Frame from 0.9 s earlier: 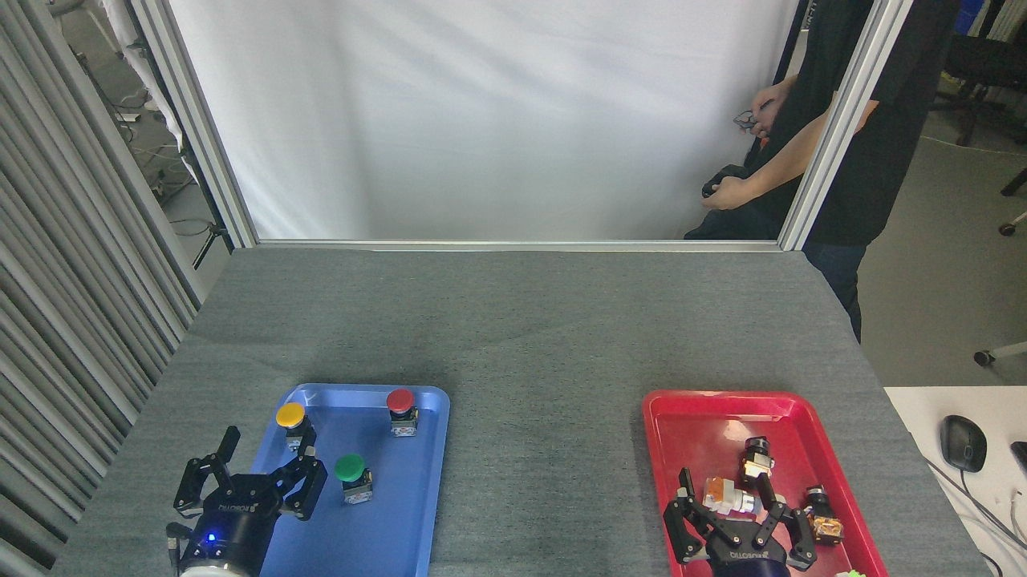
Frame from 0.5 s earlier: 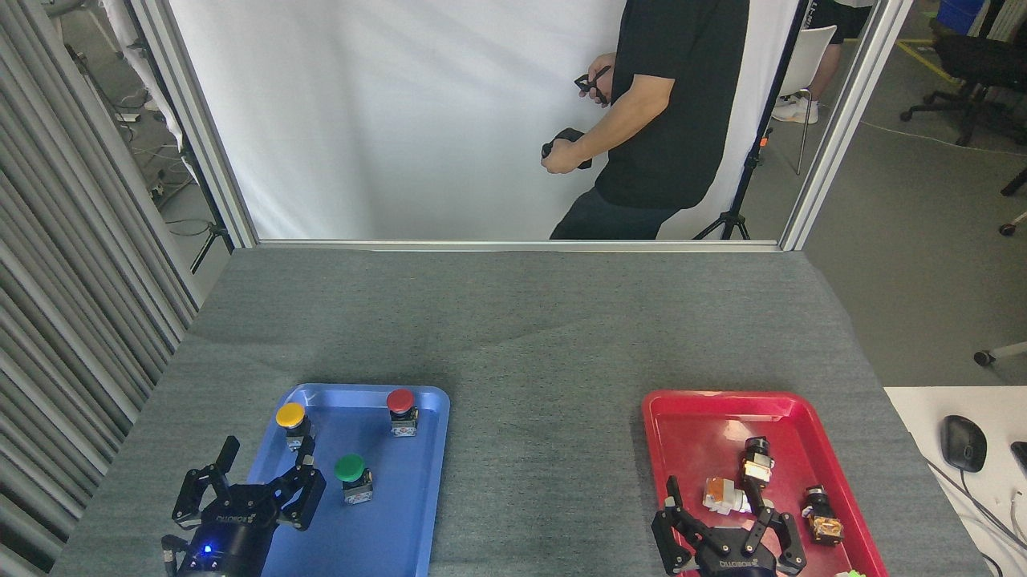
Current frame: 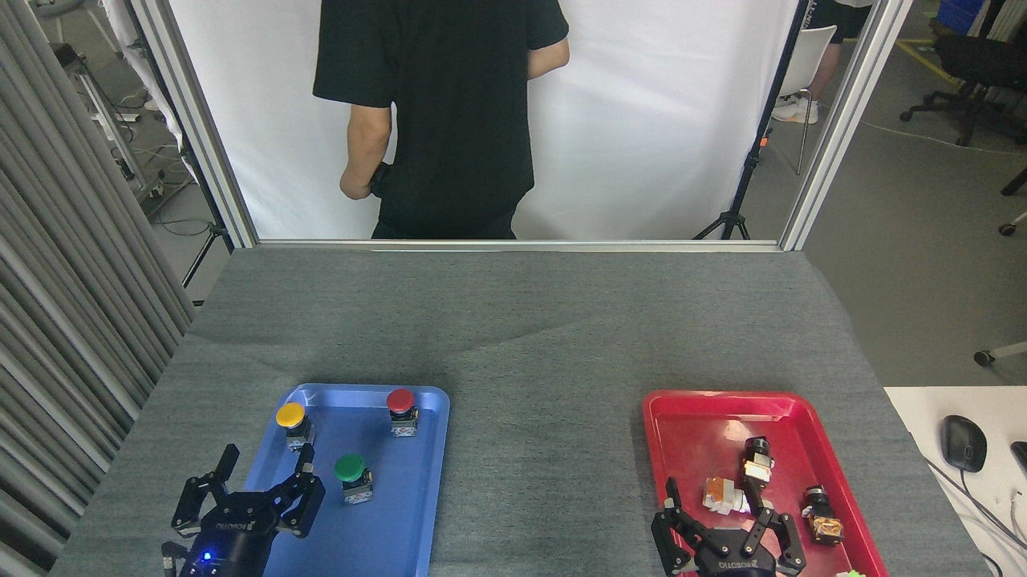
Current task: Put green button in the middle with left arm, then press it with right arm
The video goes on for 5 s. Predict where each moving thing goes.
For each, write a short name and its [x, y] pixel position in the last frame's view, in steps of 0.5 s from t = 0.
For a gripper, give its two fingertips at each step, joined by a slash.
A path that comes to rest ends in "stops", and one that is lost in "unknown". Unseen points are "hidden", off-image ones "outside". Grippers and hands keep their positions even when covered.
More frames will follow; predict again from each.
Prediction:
green push button: [355, 478] [355, 478] [355, 478] [355, 478] [355, 478] [355, 478] [355, 478] [355, 478] [355, 478] [353, 477] [367, 461]
robot's left gripper: [234, 443]/[303, 440] [234, 443]/[303, 441] [234, 443]/[303, 441] [235, 444]/[304, 442] [235, 444]/[304, 442] [235, 449]/[304, 448] [278, 500]/[344, 505] [326, 485]/[387, 489] [319, 476]/[379, 477] [338, 459]/[357, 459] [365, 442]/[365, 442]
robot's right gripper: [745, 482]/[673, 482] [741, 480]/[670, 479] [737, 477]/[665, 476] [735, 478]/[664, 477] [734, 467]/[662, 467] [730, 467]/[658, 467] [729, 469]/[657, 469] [727, 467]/[656, 467] [719, 468]/[648, 469] stops

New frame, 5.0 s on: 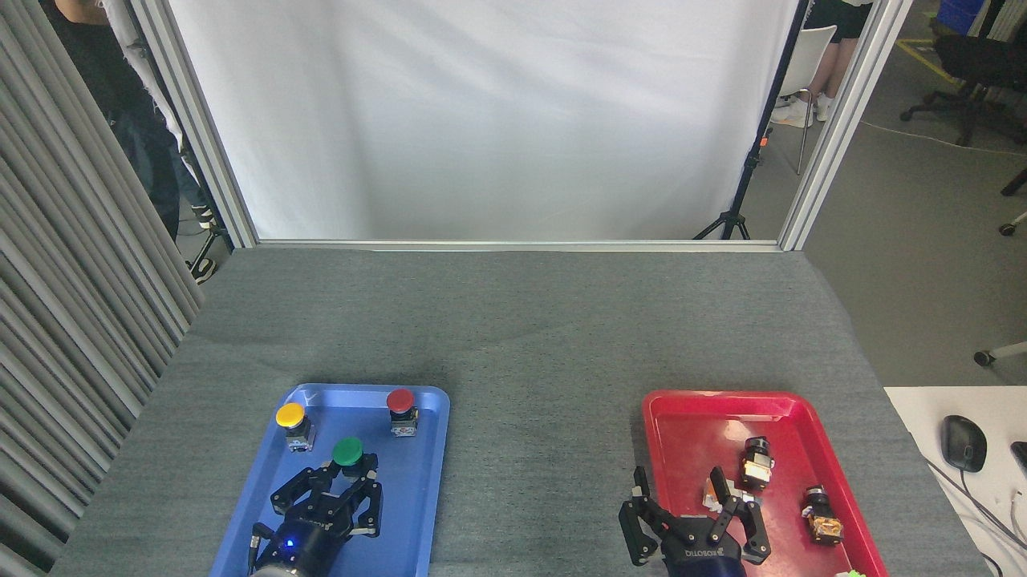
green push button: [351, 463] [523, 436] [538, 457] [549, 473] stops
robot's left gripper: [359, 447]/[359, 447] [538, 423]/[538, 423] [562, 447]/[562, 447] [535, 451]/[572, 474] [509, 430]/[565, 461] [290, 468]/[361, 469] [227, 503]/[303, 499] [221, 509]/[297, 504] stops
robot's right gripper: [712, 470]/[642, 470] [714, 472]/[644, 472] [713, 473]/[643, 473] [712, 472]/[643, 472] [701, 467]/[650, 467] [647, 464]/[647, 464] [585, 429]/[585, 429] [557, 449]/[557, 449] [555, 461]/[555, 461] [565, 439]/[551, 442] [637, 430]/[570, 434]

